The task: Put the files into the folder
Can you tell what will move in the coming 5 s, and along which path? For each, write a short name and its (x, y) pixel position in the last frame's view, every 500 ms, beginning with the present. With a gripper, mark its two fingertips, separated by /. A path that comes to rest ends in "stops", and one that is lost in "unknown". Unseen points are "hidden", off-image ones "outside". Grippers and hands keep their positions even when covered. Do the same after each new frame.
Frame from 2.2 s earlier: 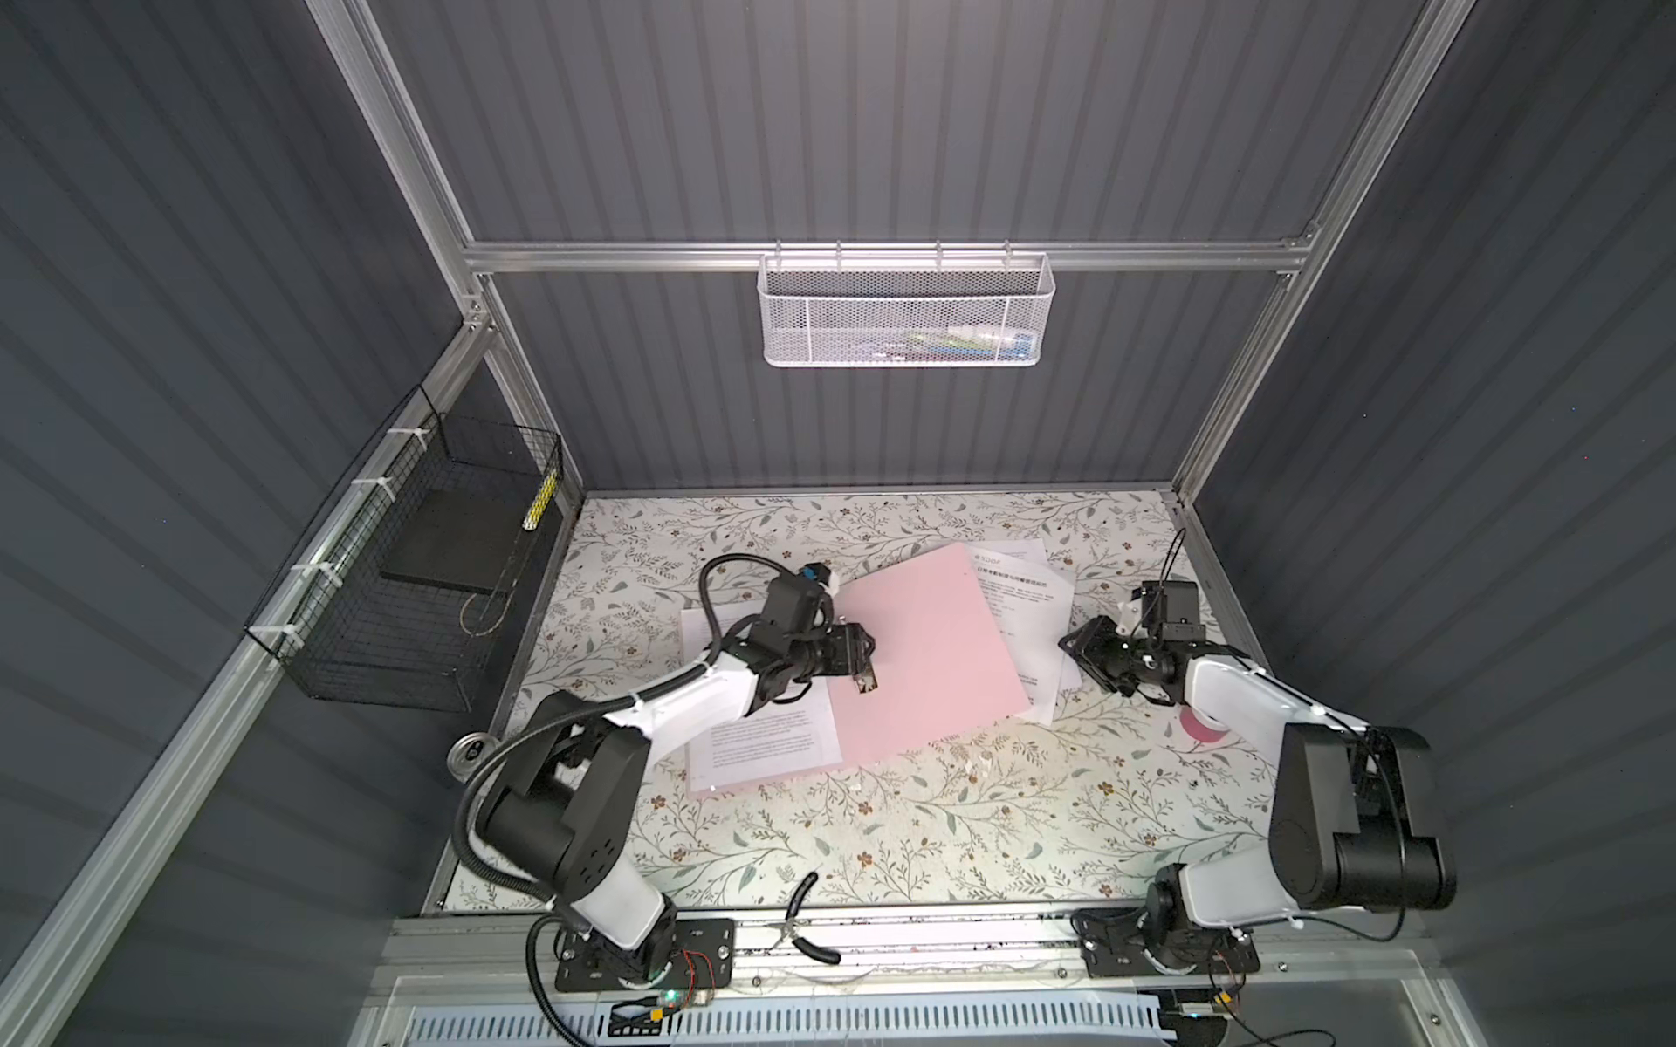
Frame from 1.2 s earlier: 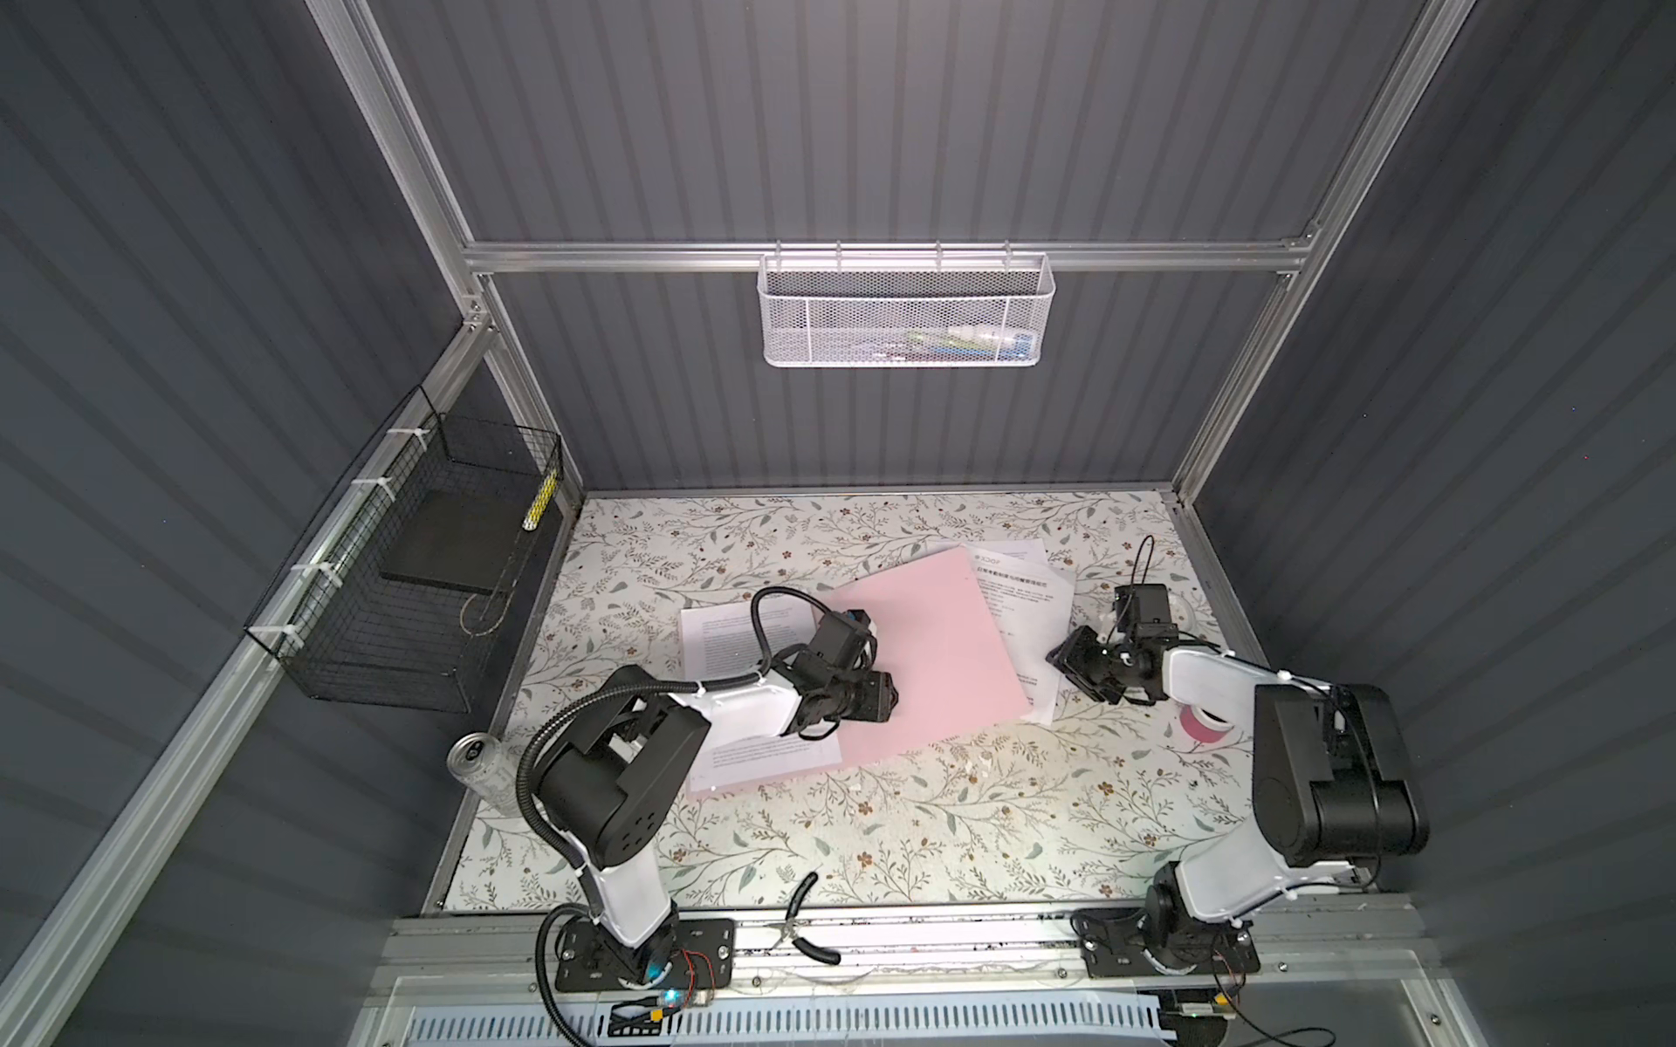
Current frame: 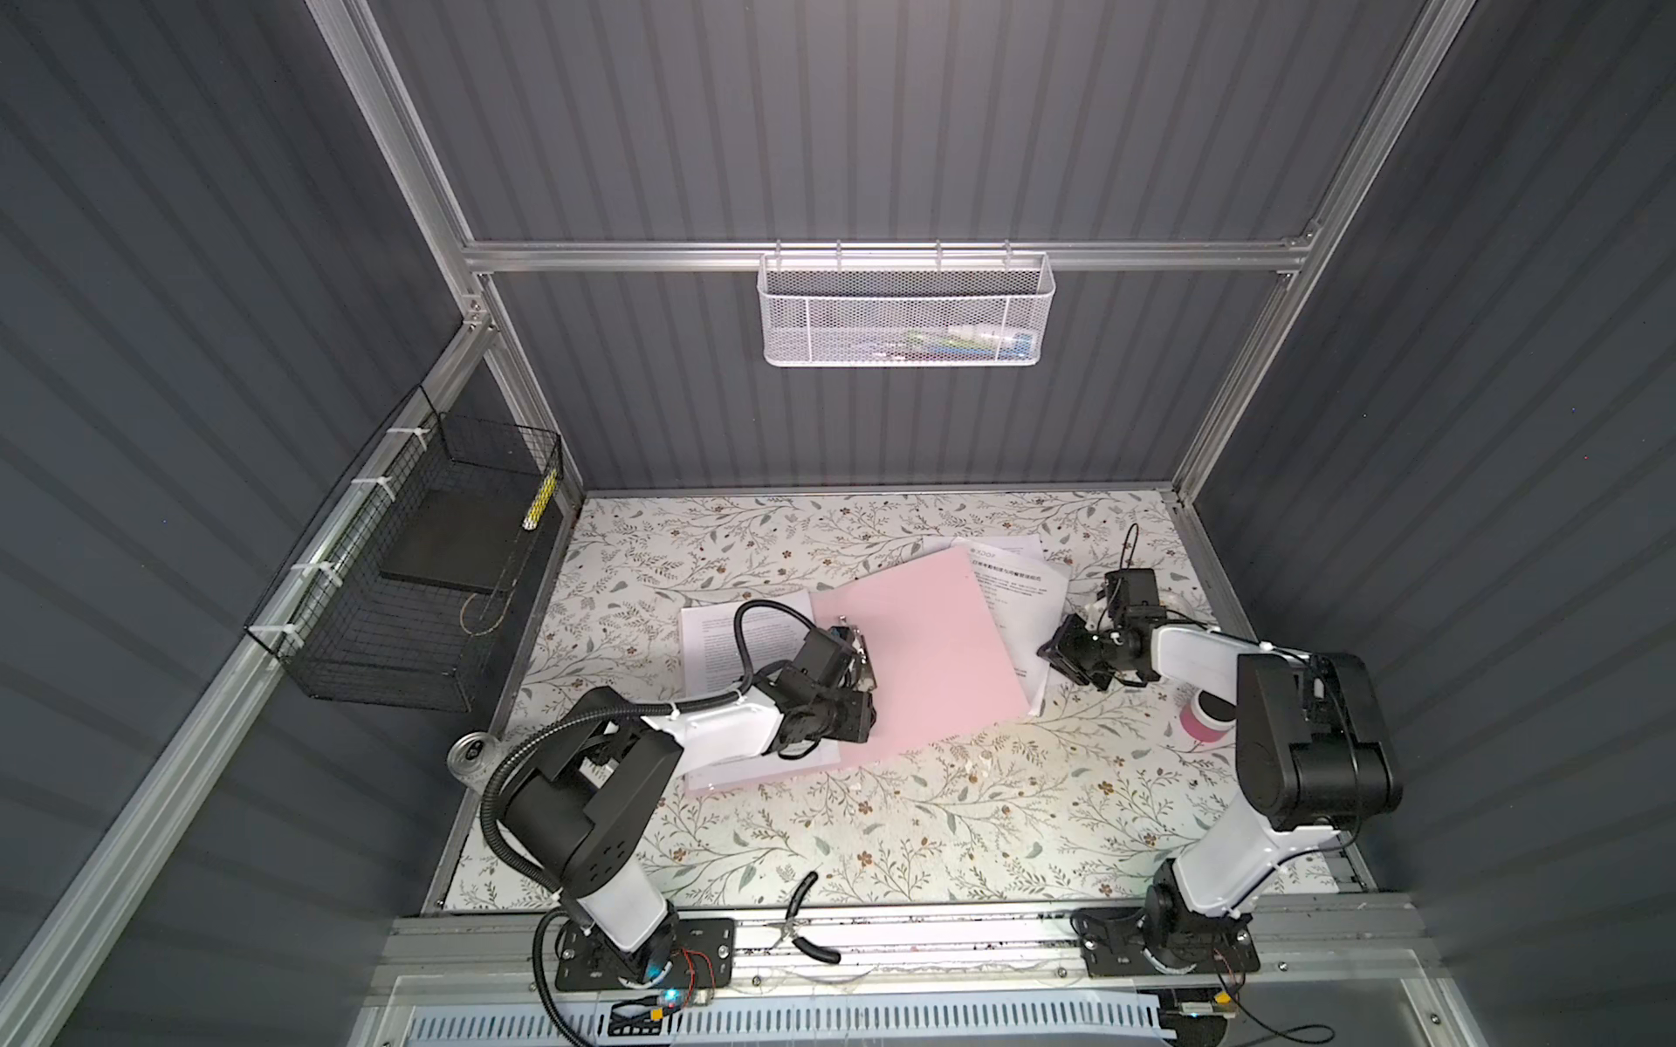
stack of printed sheets with heading: (998, 626) (995, 620) (998, 605) (1058, 636) (1079, 667) stops
robot's left gripper: (844, 715)/(874, 719) (844, 715)/(874, 719) (837, 684)/(867, 688) (777, 628)/(809, 626) (793, 642)/(825, 640) (910, 644)/(943, 645) (966, 665)/(998, 663) (991, 661)/(1022, 658) (992, 659)/(1024, 656) (989, 654)/(1021, 654) (977, 643)/(1010, 645)
robot's right gripper: (1038, 653)/(1048, 662) (1040, 652)/(1041, 653) (1063, 573)/(1064, 574) (1008, 495)/(1009, 496) (1037, 576)/(1046, 581) (1053, 606)/(1083, 624) (1068, 643)/(1096, 665) (1065, 652)/(1091, 676) (1089, 658)/(1120, 687) (1135, 648)/(1177, 687) (1125, 644)/(1166, 681)

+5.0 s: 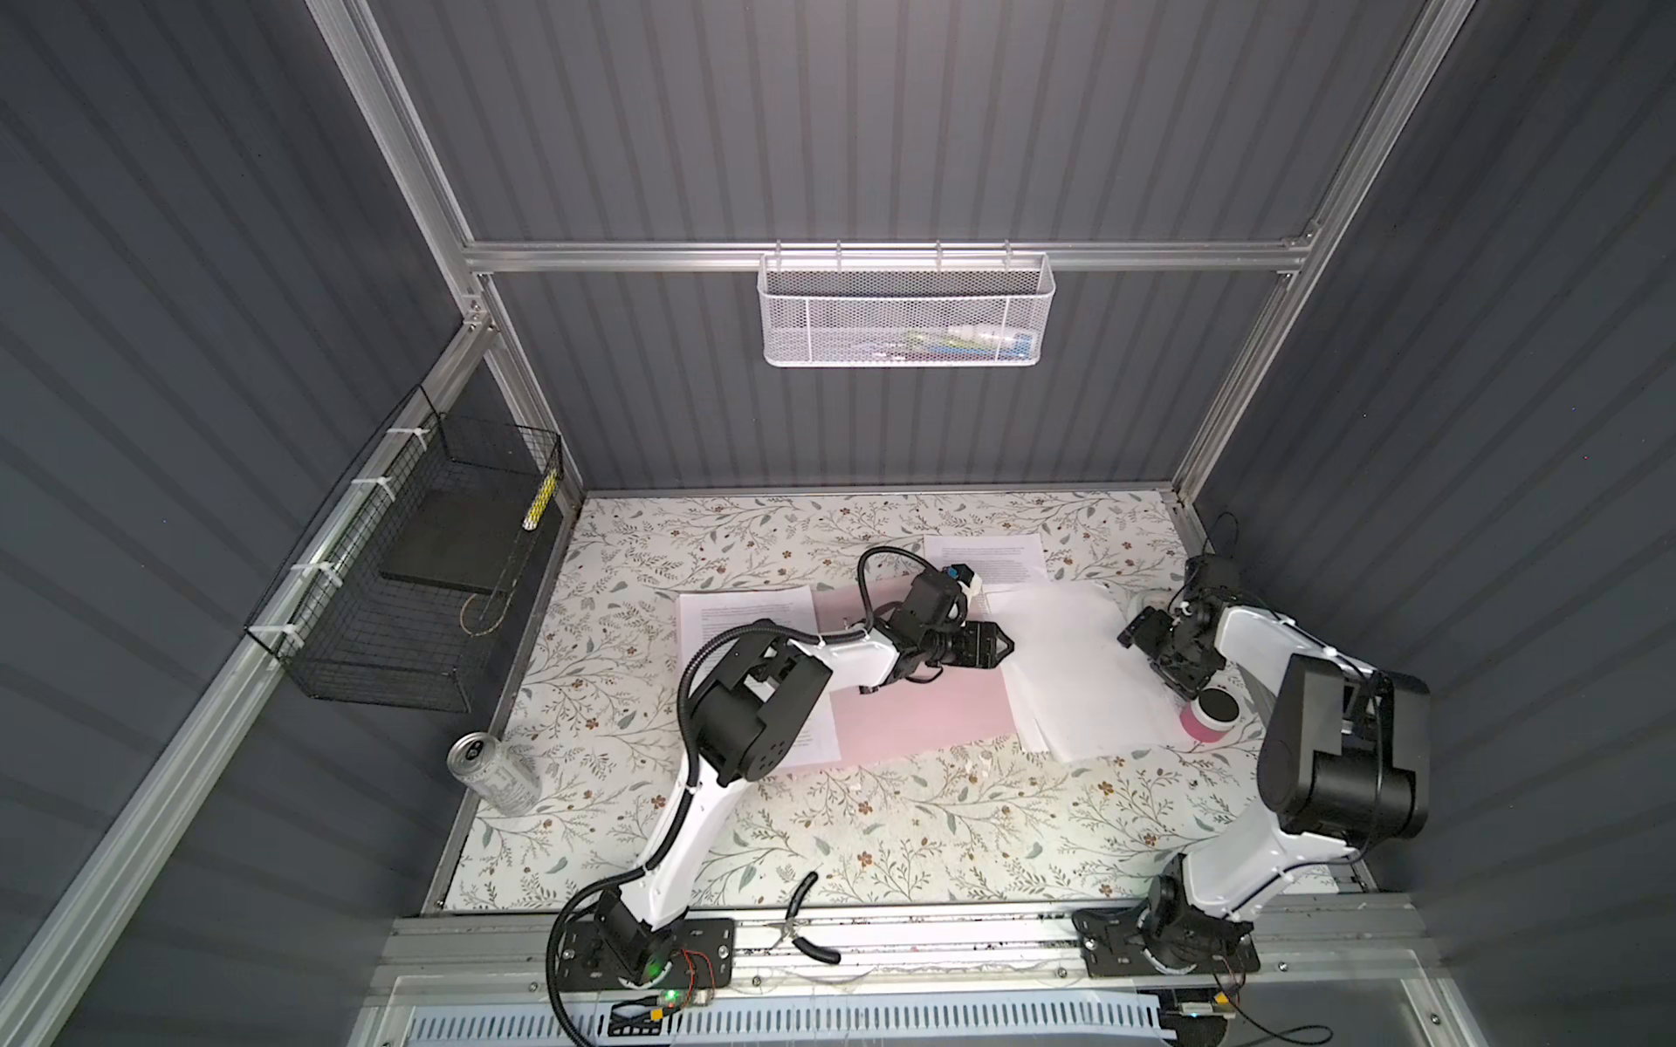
stack of printed sheets with heading: (1082, 670) (1078, 664) (1068, 656) (1062, 651) (1054, 645) (1044, 644) (1037, 646) (1027, 643) (1013, 619) (995, 599) (1006, 592)
robot's left gripper: (977, 643)/(1010, 645) (980, 638)/(1014, 641) (989, 637)/(1021, 640) (995, 637)/(1025, 640) (999, 637)/(1032, 639) (998, 638)/(1025, 639) (994, 644)/(1009, 643) (990, 647)/(1000, 646) (995, 596)/(1003, 596) (961, 587)/(967, 586) (970, 578)/(974, 576)
robot's right gripper: (1125, 644)/(1166, 681) (1111, 643)/(1148, 678) (1095, 637)/(1130, 671) (1074, 629)/(1103, 662) (1052, 630)/(1081, 662) (1023, 632)/(1053, 662) (1017, 632)/(1046, 662) (1031, 591)/(1060, 622) (1069, 589)/(1102, 622) (1059, 608)/(1083, 635) (1051, 603)/(1064, 623)

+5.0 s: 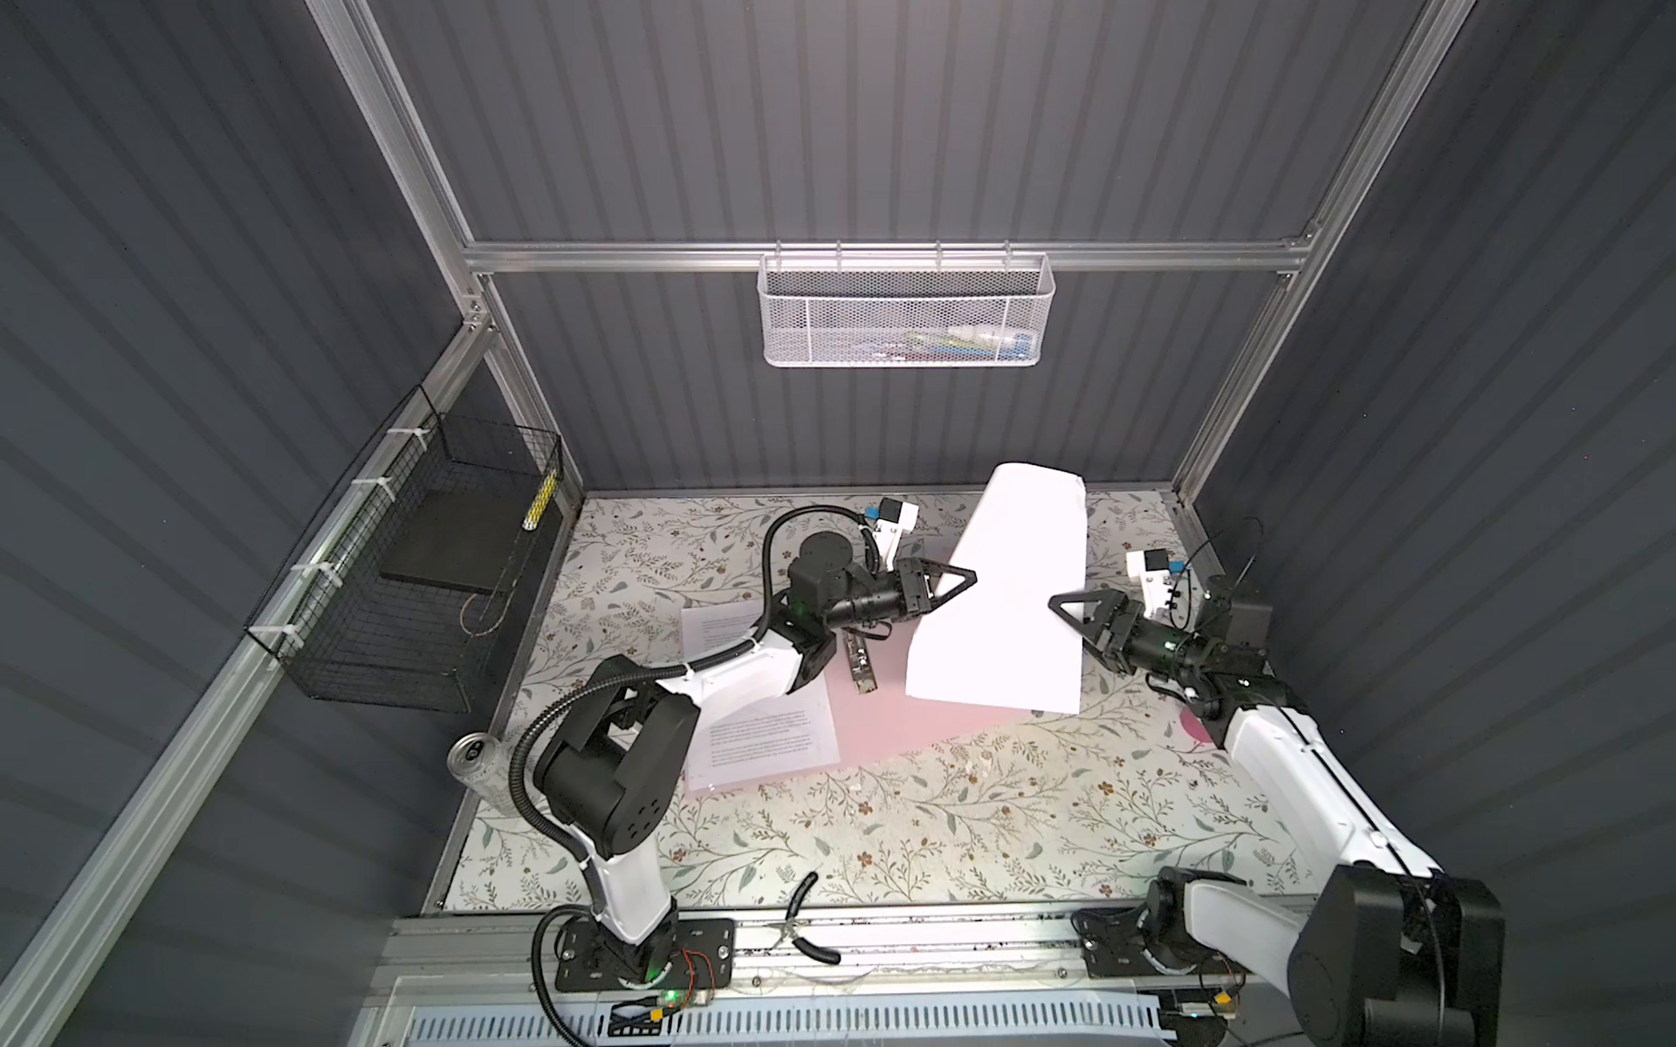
stack of printed sheets with heading: (1006, 592) (990, 599) (1007, 622) (975, 636) (949, 647) (939, 647) stops
robot's left gripper: (970, 578)/(974, 576) (907, 588)/(925, 572) (808, 597)/(846, 575) (783, 611)/(827, 589) (770, 619)/(812, 596) (812, 659)/(852, 640) (833, 648)/(871, 630) (838, 640)/(873, 623) (845, 639)/(879, 622) (852, 633)/(872, 623) (862, 622)/(863, 622)
robot's right gripper: (1051, 603)/(1064, 623) (1041, 608)/(1041, 609) (1008, 566)/(1009, 566) (944, 596)/(945, 596) (860, 645)/(895, 631) (959, 614)/(990, 617) (983, 629)/(1018, 632) (977, 656)/(1011, 658) (972, 666)/(1009, 664) (973, 667)/(1011, 665) (983, 671)/(1021, 671)

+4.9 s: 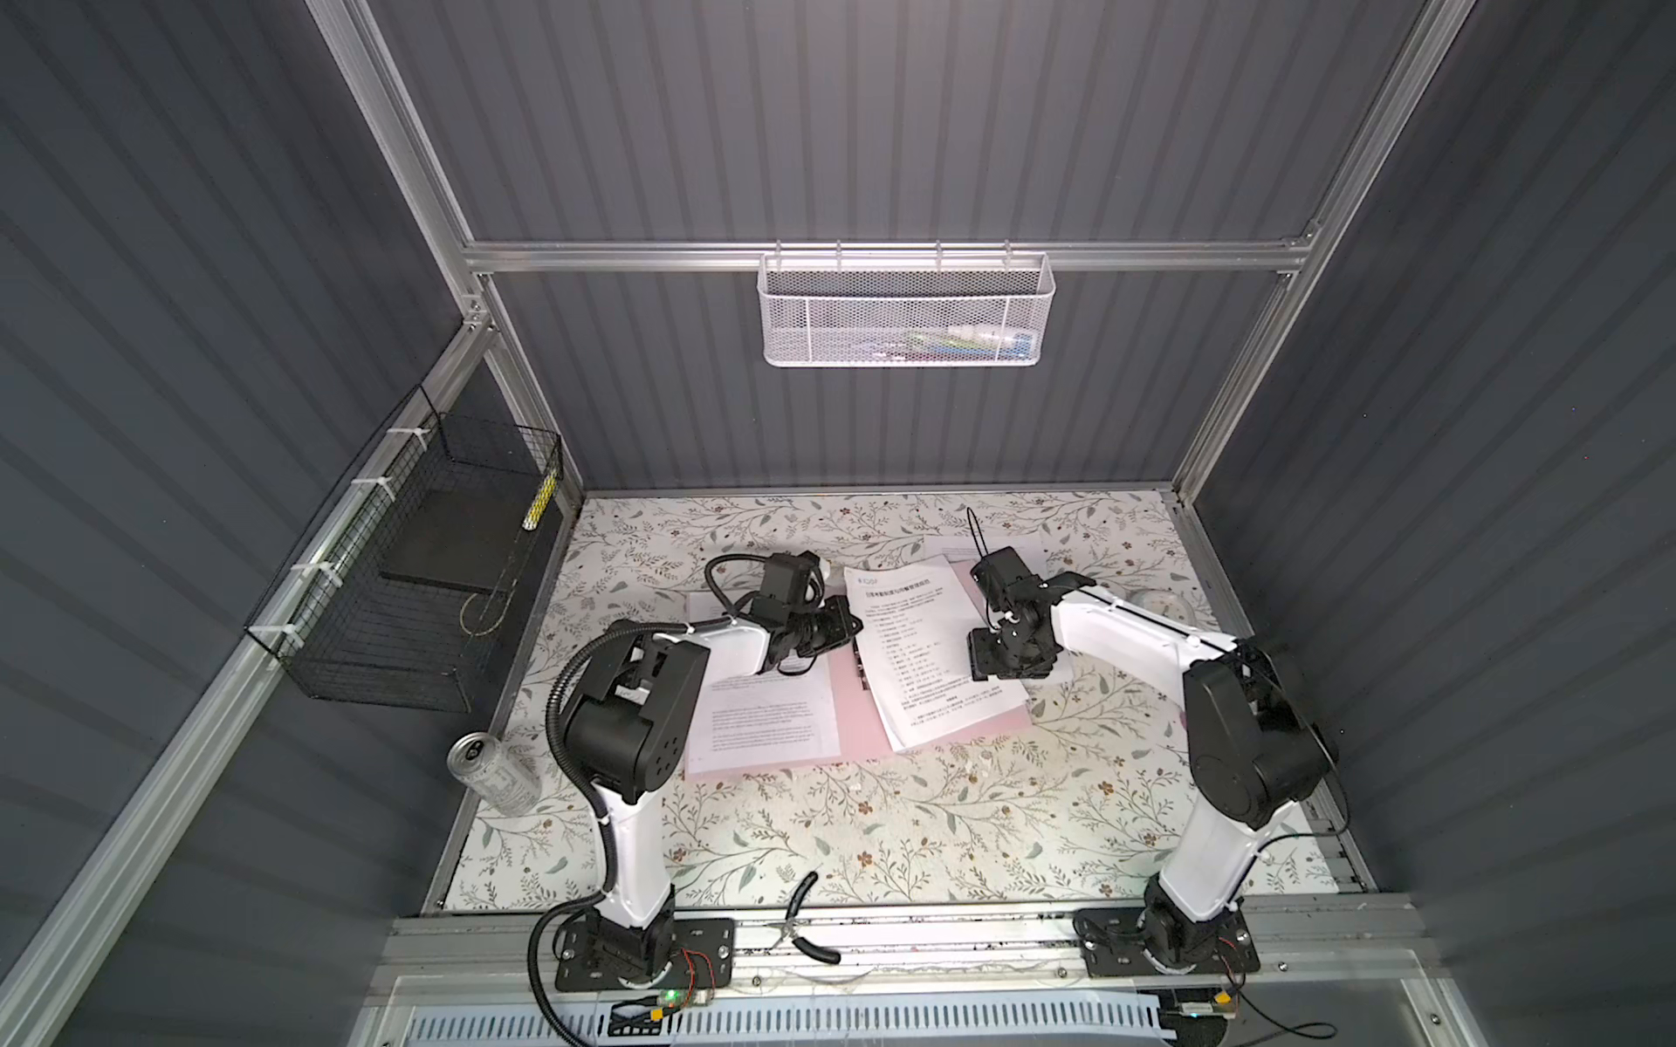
robot's left gripper: (861, 626)/(862, 625) (872, 602)/(872, 602) (877, 603)/(878, 603) (876, 613)/(877, 613) (872, 619)/(872, 619) (864, 621)/(878, 617) (839, 610)/(867, 601) (840, 592)/(870, 584) (826, 569)/(856, 561) (812, 576)/(835, 571) (825, 575)/(833, 572)

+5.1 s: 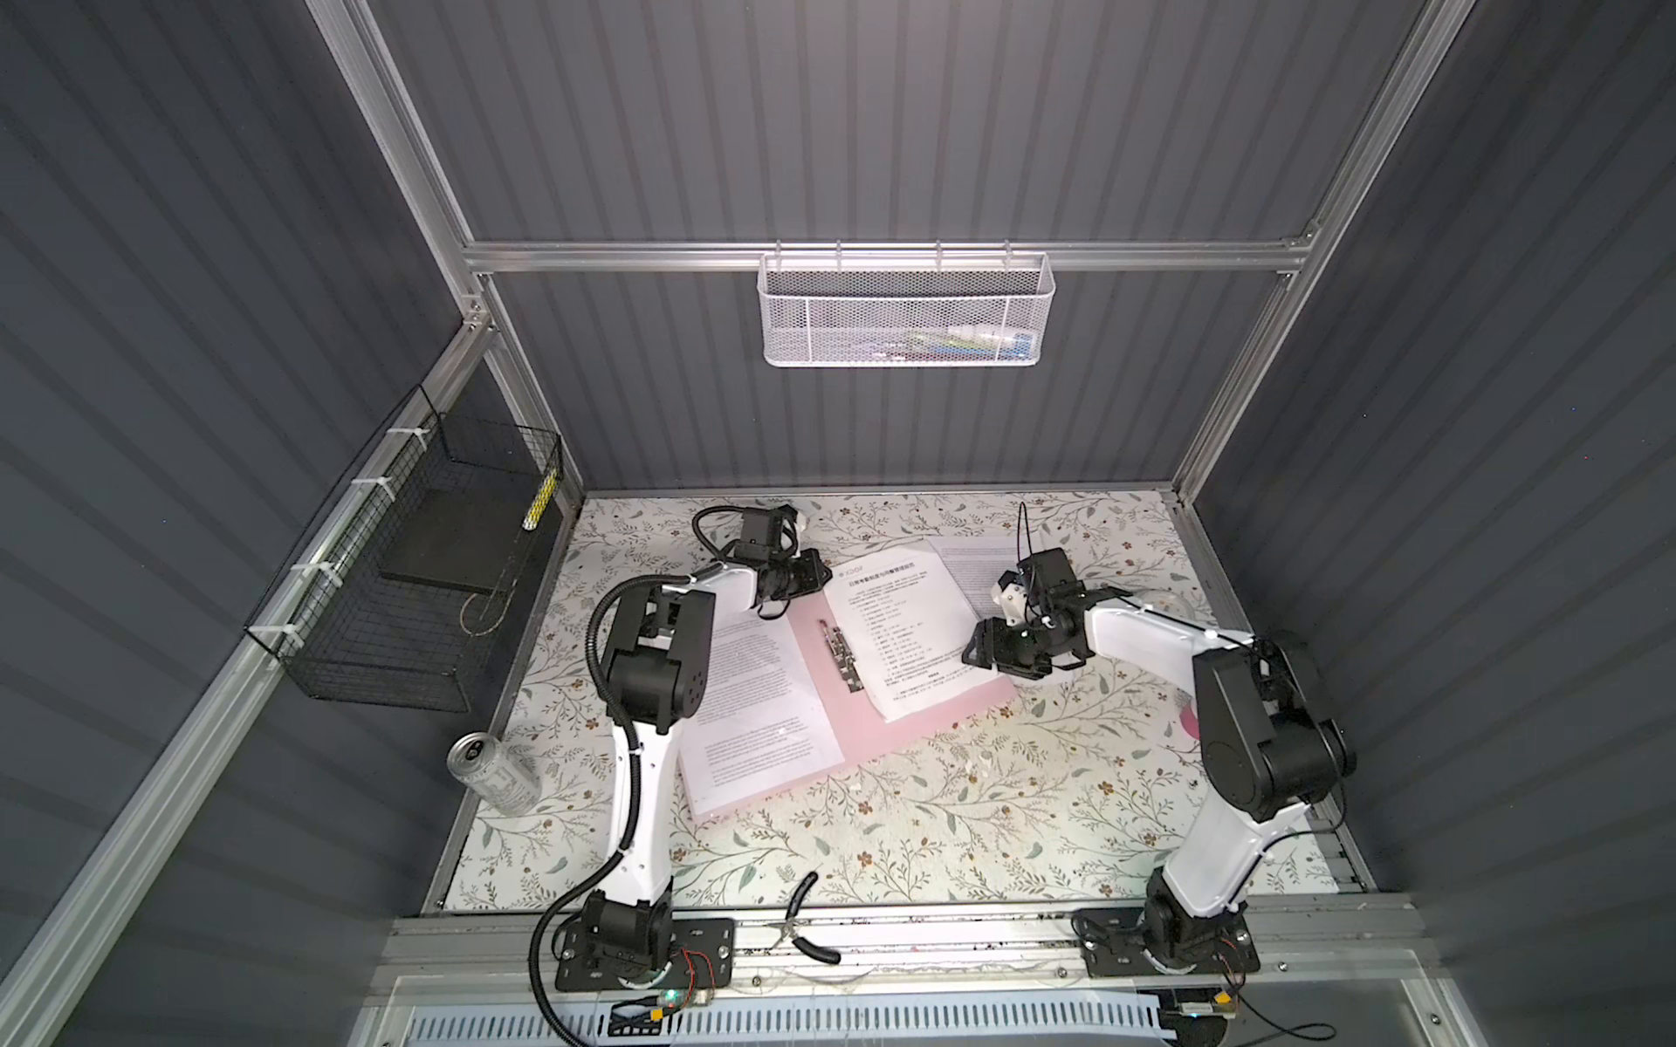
robot's left gripper: (826, 575)/(831, 574) (832, 577)/(832, 577) (830, 577)/(831, 577) (832, 579)/(832, 579) (830, 592)/(830, 592) (804, 572)/(837, 565) (726, 619)/(771, 603) (729, 671)/(773, 656) (745, 677)/(786, 663) (750, 676)/(789, 662) (756, 668)/(793, 656)
robot's right gripper: (963, 659)/(994, 666) (963, 663)/(993, 670) (965, 667)/(995, 674) (965, 665)/(995, 673) (966, 666)/(996, 673) (984, 652)/(1019, 660) (1047, 584)/(1085, 596) (1044, 592)/(1072, 605) (1037, 597)/(1062, 609) (1032, 601)/(1055, 612) (1043, 607)/(1043, 607)

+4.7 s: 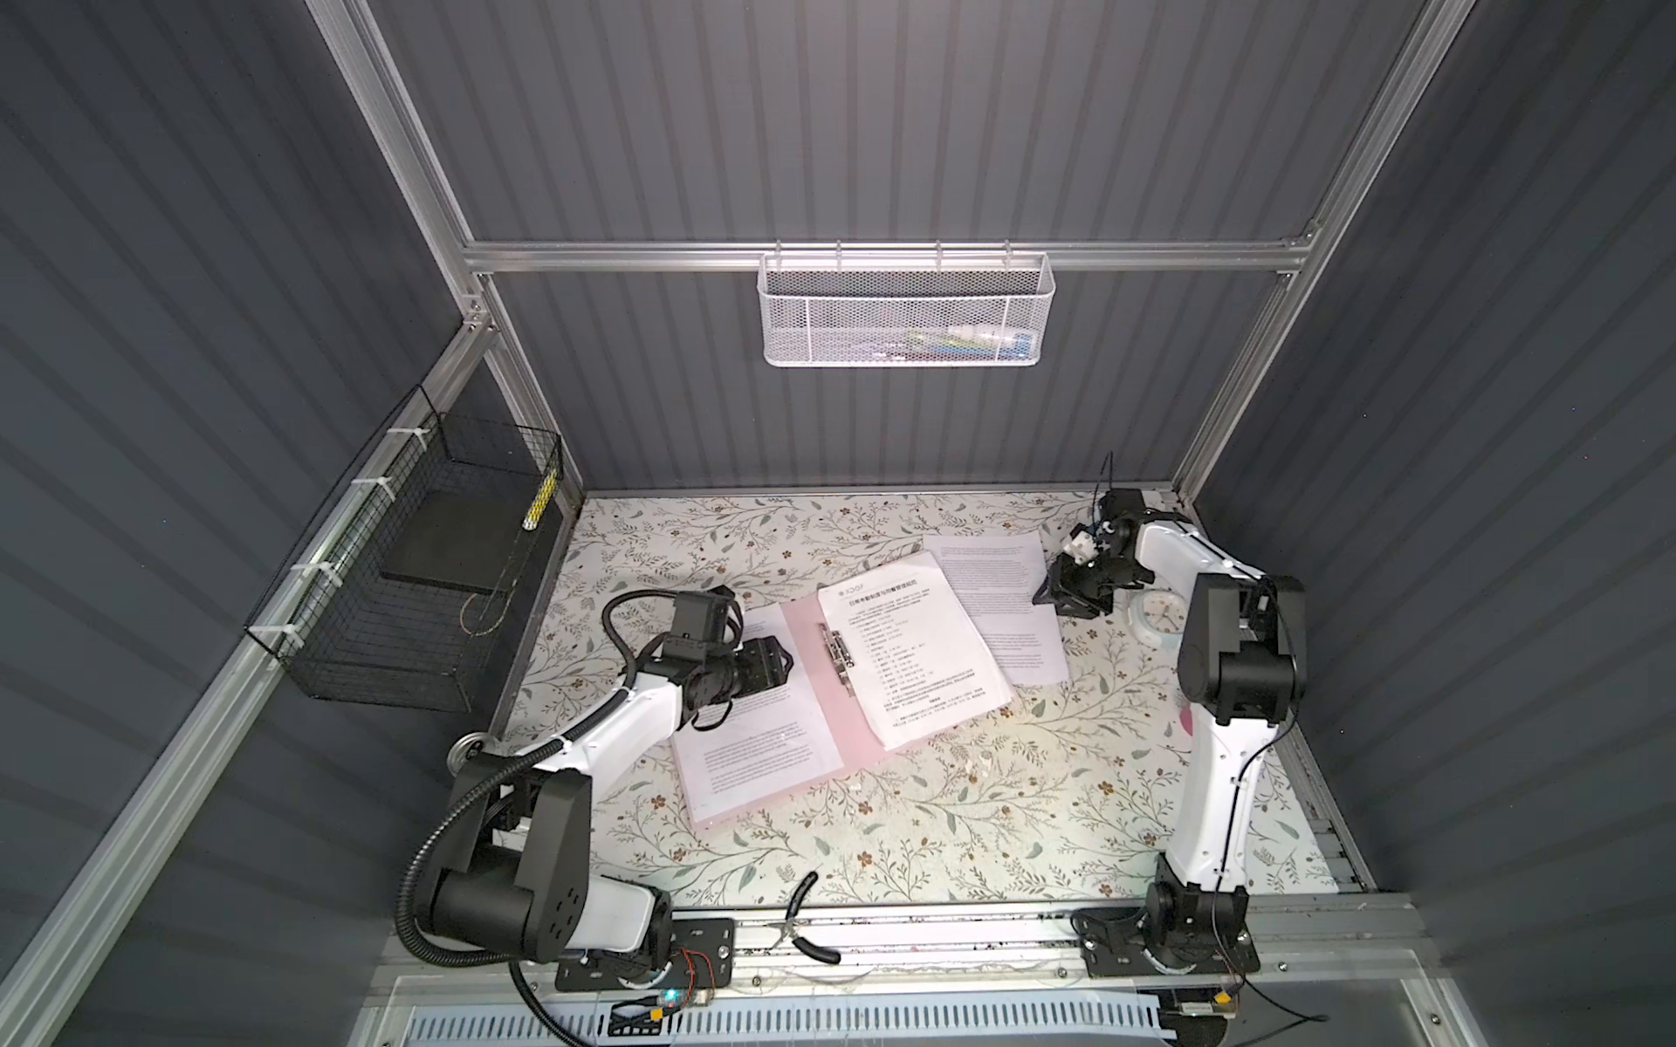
single printed text sheet: (998, 610) (1000, 605) (1042, 531) (989, 559) (935, 586) (928, 632) (923, 641) (920, 645) stops
robot's left gripper: (752, 674)/(791, 661) (756, 658)/(794, 647) (754, 646)/(791, 636) (753, 644)/(790, 633) (755, 640)/(791, 629) (757, 639)/(793, 629) (758, 642)/(794, 632) (758, 642)/(794, 632) (758, 643)/(794, 633) (758, 643)/(794, 633) (744, 647)/(784, 637)
robot's right gripper: (1032, 601)/(1051, 611) (1056, 609)/(1057, 610) (1040, 536)/(1041, 536) (1005, 535)/(1006, 535) (995, 571)/(997, 571) (971, 610)/(972, 610) (971, 619)/(972, 619) (961, 616)/(962, 616) (960, 623)/(961, 623) (962, 630)/(963, 630) (961, 610)/(989, 608)

